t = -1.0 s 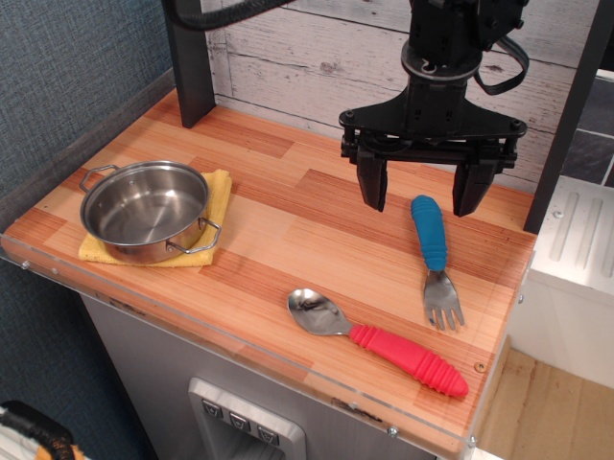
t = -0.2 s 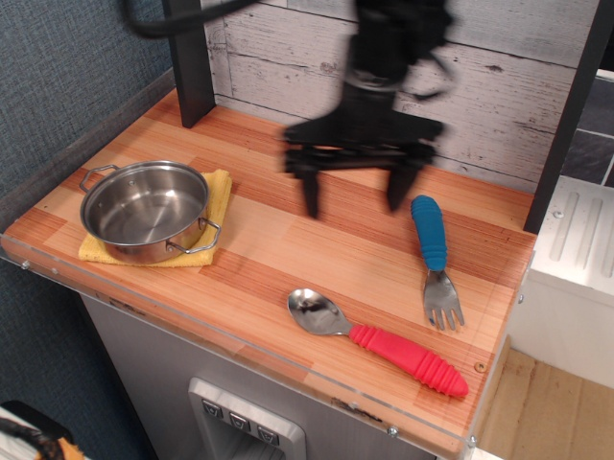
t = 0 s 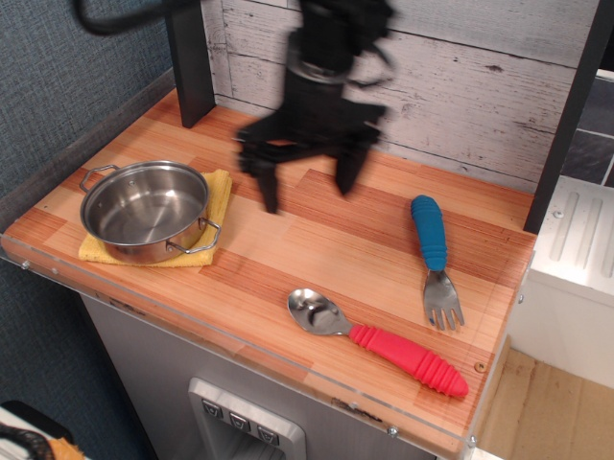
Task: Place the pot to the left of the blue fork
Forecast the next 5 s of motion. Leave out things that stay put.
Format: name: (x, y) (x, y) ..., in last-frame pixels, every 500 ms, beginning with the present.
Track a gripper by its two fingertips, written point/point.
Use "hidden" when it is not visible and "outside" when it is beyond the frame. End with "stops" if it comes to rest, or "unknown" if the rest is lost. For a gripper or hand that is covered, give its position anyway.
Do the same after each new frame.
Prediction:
steel pot: (148, 211) (148, 211) (148, 211) (148, 211) (148, 211) (143, 214) (134, 218) (145, 183) (192, 165) (260, 176) (309, 194)
black robot gripper: (272, 212)/(343, 194) (206, 196)/(257, 165) (178, 193)/(221, 159) (172, 204)/(214, 171) (166, 216)/(207, 183) (172, 208)/(197, 188) (177, 193)/(184, 186) (185, 159)/(193, 152) (229, 143)/(236, 136) (290, 154)/(296, 146) (331, 171)/(337, 162)

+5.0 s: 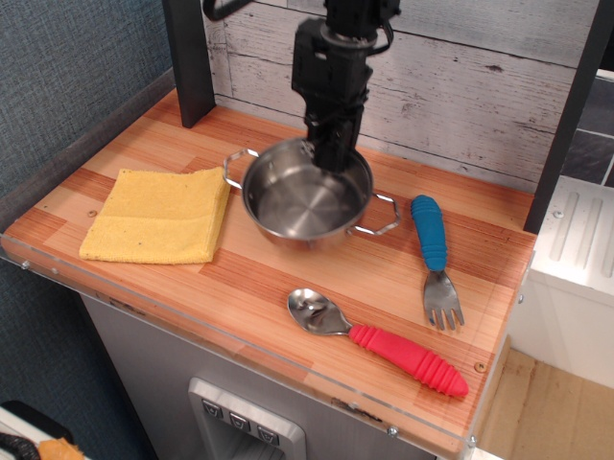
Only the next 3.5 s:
steel pot: (309, 194) (323, 210) (334, 218) (331, 226) stops
black robot gripper: (331, 171)/(337, 162) (341, 188)/(347, 179) (350, 195)/(356, 186) (341, 198)/(355, 179) (331, 194)/(359, 158) (279, 162)/(328, 136) (218, 122)/(287, 111) (183, 120)/(251, 115)

